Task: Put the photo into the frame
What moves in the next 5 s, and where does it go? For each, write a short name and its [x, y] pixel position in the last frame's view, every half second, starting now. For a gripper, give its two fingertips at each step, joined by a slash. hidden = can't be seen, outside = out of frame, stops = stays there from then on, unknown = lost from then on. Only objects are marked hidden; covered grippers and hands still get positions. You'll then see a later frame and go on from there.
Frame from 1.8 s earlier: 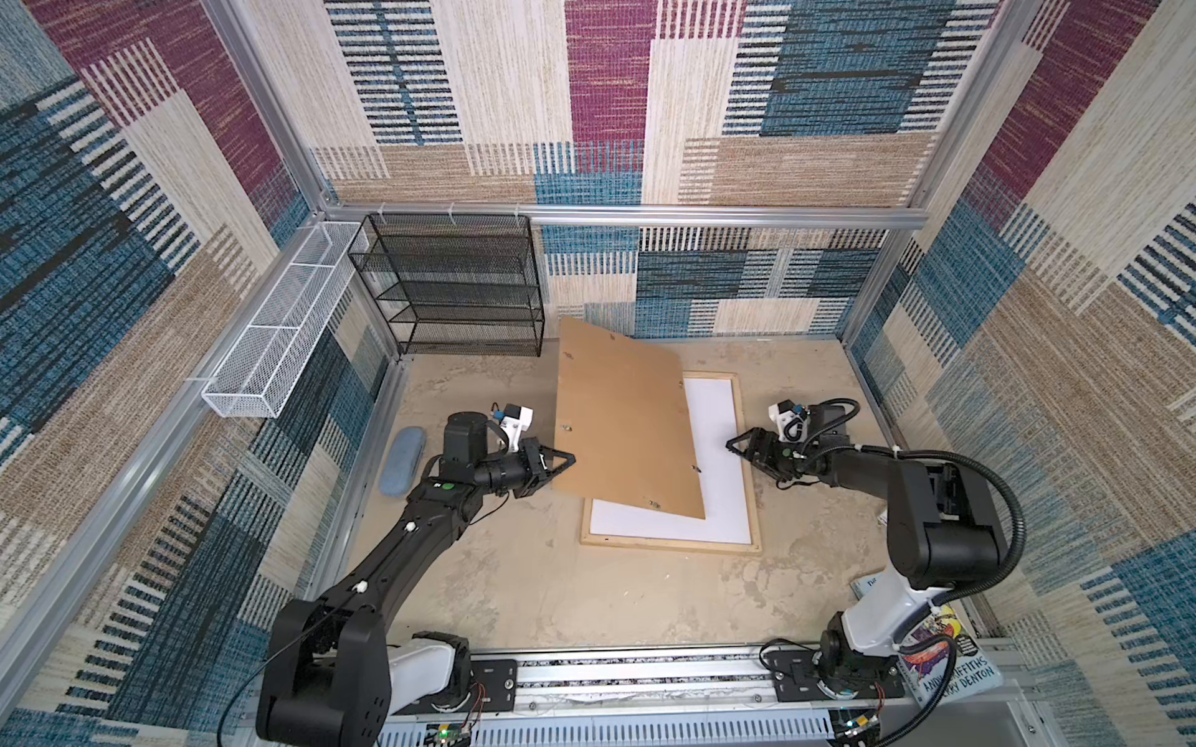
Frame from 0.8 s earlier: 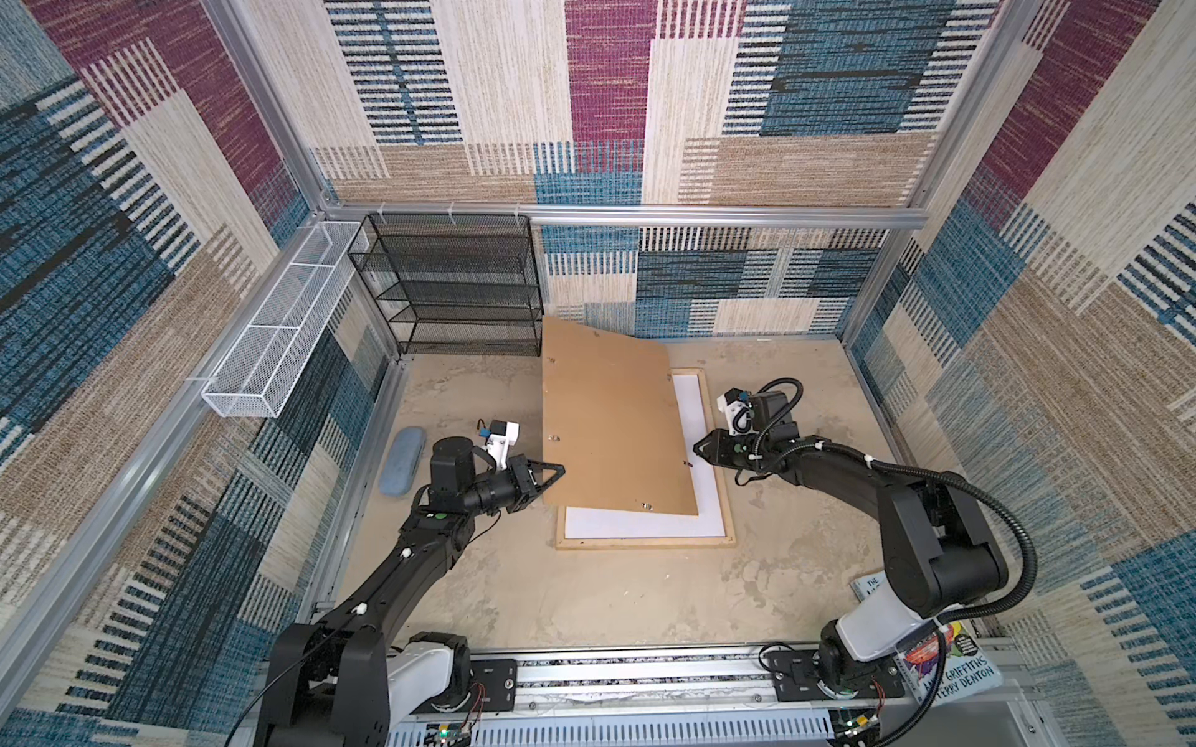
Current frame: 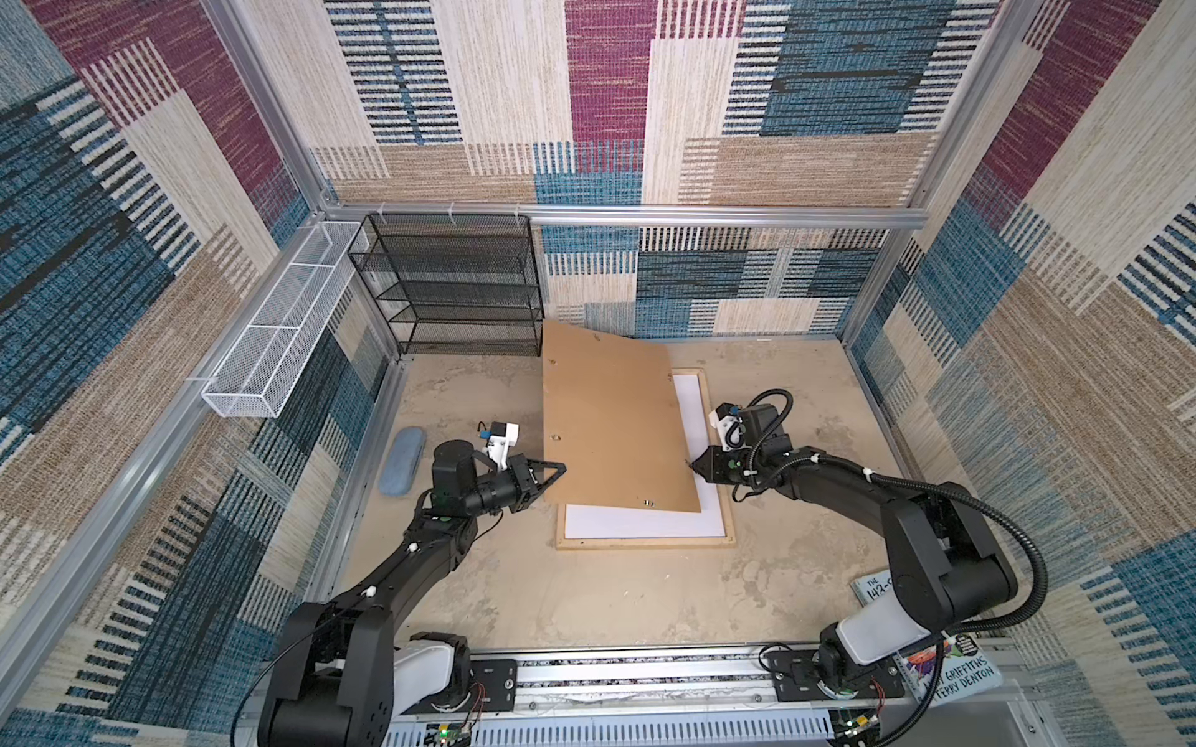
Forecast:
brown backing board: [615, 418] [619, 418] [624, 431] [632, 436] [638, 440] [639, 444] stops
robot's left gripper: [564, 468]/[565, 467] [566, 471]/[566, 470] [573, 478]/[573, 477] [583, 486]/[583, 485] [584, 488]/[584, 487] [584, 494]/[585, 493] [585, 498]/[585, 497] [582, 500]/[584, 494] [581, 502]/[584, 488] [580, 483]/[591, 472] [577, 508]/[593, 497]
robot's right gripper: [691, 466]/[696, 467] [708, 451]/[719, 452] [729, 448]/[748, 453] stops

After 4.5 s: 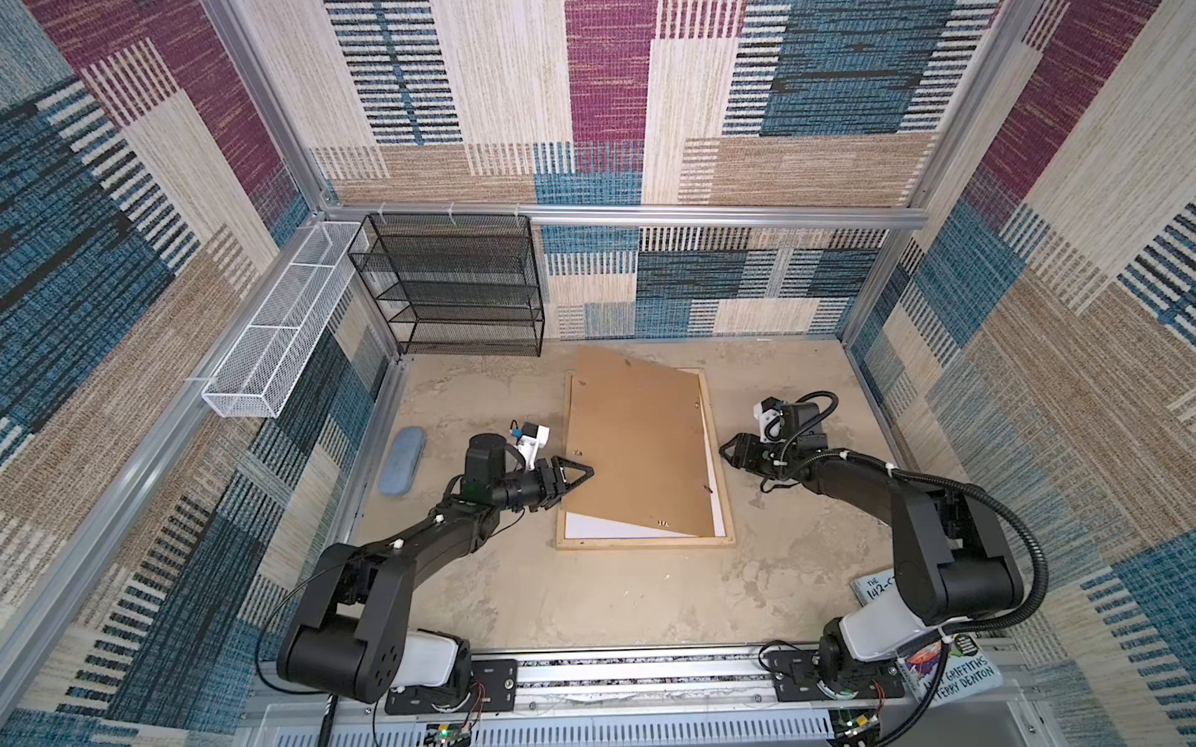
brown backing board: [637, 441] [639, 452] [643, 446] [643, 449] [643, 454] [643, 454] [643, 454] [642, 454] [639, 460] [632, 484] [632, 487]
wooden picture frame: [639, 456] [639, 456] [643, 454] [643, 454] [643, 454] [643, 454] [643, 454] [642, 454] [639, 460] [632, 484] [632, 487]
robot's left gripper: [579, 482]/[591, 471] [577, 508]/[594, 496] [580, 497]/[597, 487] [566, 492]/[589, 481] [555, 492]/[580, 484] [551, 499]/[572, 494] [553, 458]/[571, 456] [561, 441]/[572, 440] [559, 449]/[565, 449] [545, 479]/[559, 476] [543, 469]/[558, 467]
robot's right gripper: [721, 450]/[741, 457] [721, 450]/[740, 457] [717, 454]/[736, 461] [717, 454]/[736, 461] [717, 454]/[736, 461] [716, 451]/[735, 458] [715, 450]/[733, 457] [716, 450]/[733, 456] [709, 447]/[726, 452] [657, 453]/[673, 455] [605, 441]/[613, 441]

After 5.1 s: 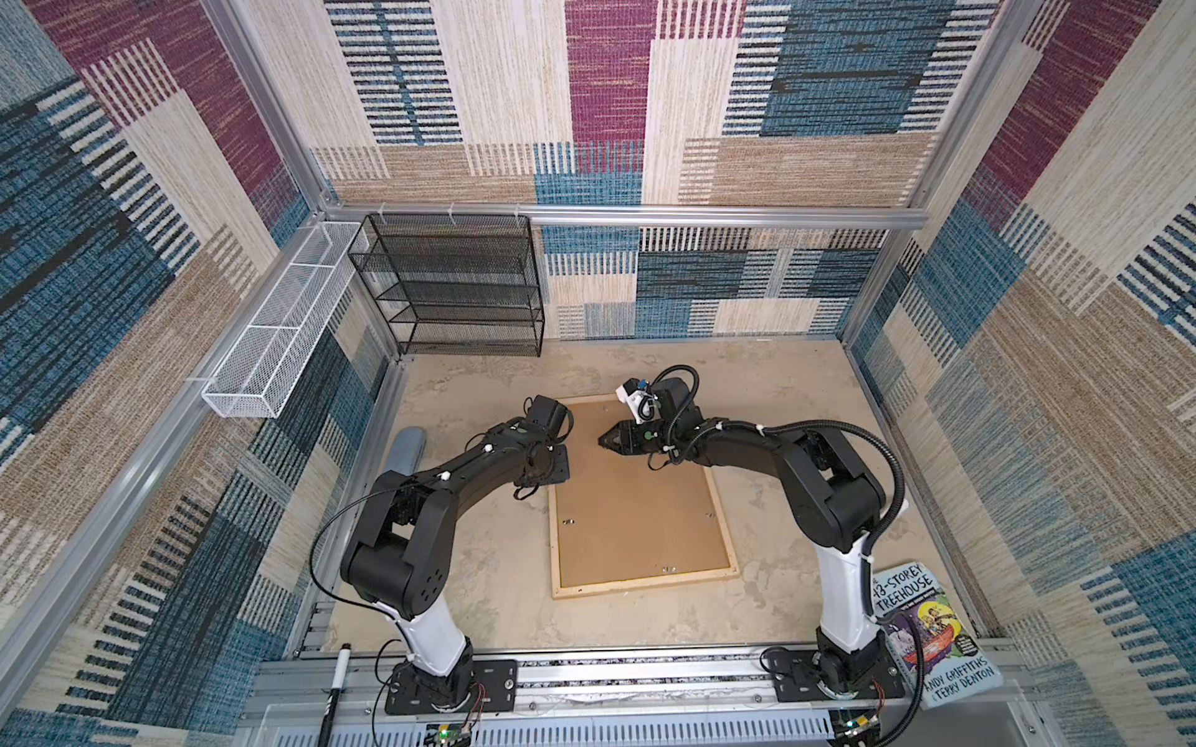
robot's right gripper: [599, 440]/[606, 440] [574, 438]/[578, 438] [567, 439]/[568, 439] [561, 447]/[562, 446] stops

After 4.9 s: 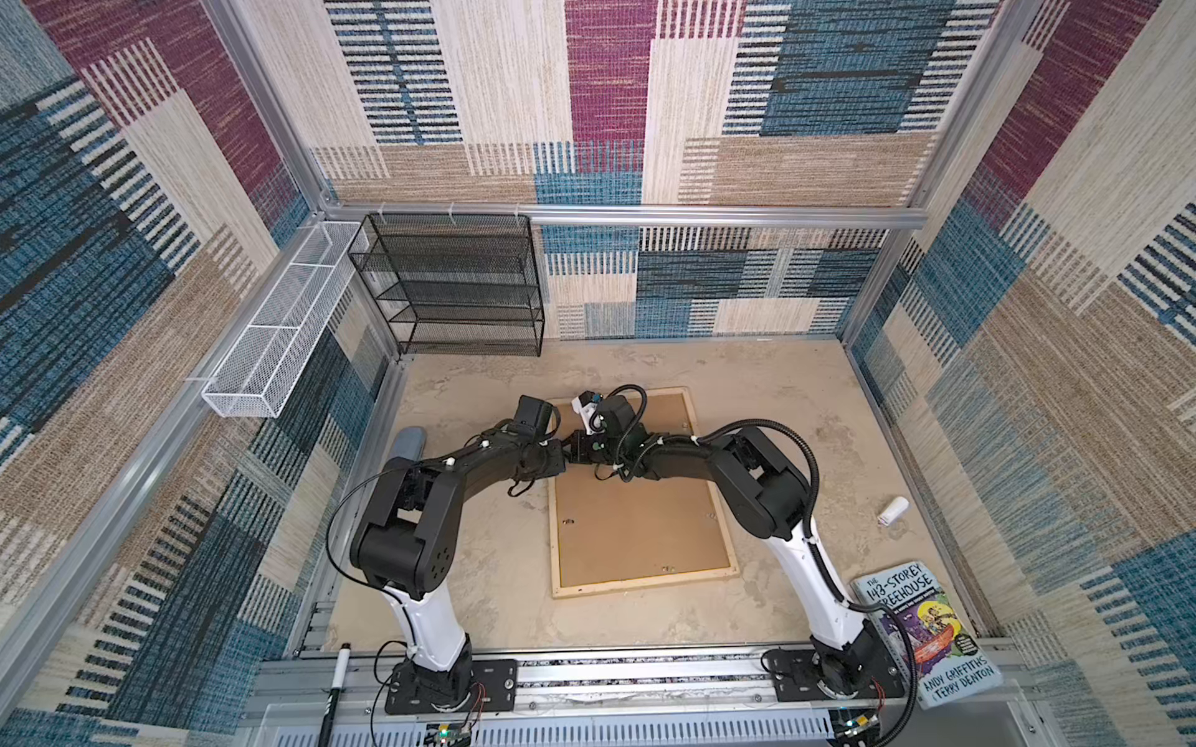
robot's left gripper: [548, 468]/[555, 467] [546, 468]/[553, 466] [547, 467]/[554, 465] [547, 464]/[554, 462] [547, 463]/[554, 462] [547, 457]/[558, 456] [540, 464]/[557, 462] [537, 523]/[555, 519] [544, 536]/[556, 533] stops
robot's right gripper: [559, 449]/[559, 449] [562, 449]/[562, 449] [559, 444]/[559, 444] [555, 442]/[555, 442] [554, 442]/[554, 442] [559, 441]/[560, 441] [567, 442]/[575, 444] [570, 472]/[576, 472] [578, 504]/[578, 504] [570, 526]/[570, 526] [574, 514]/[574, 514]

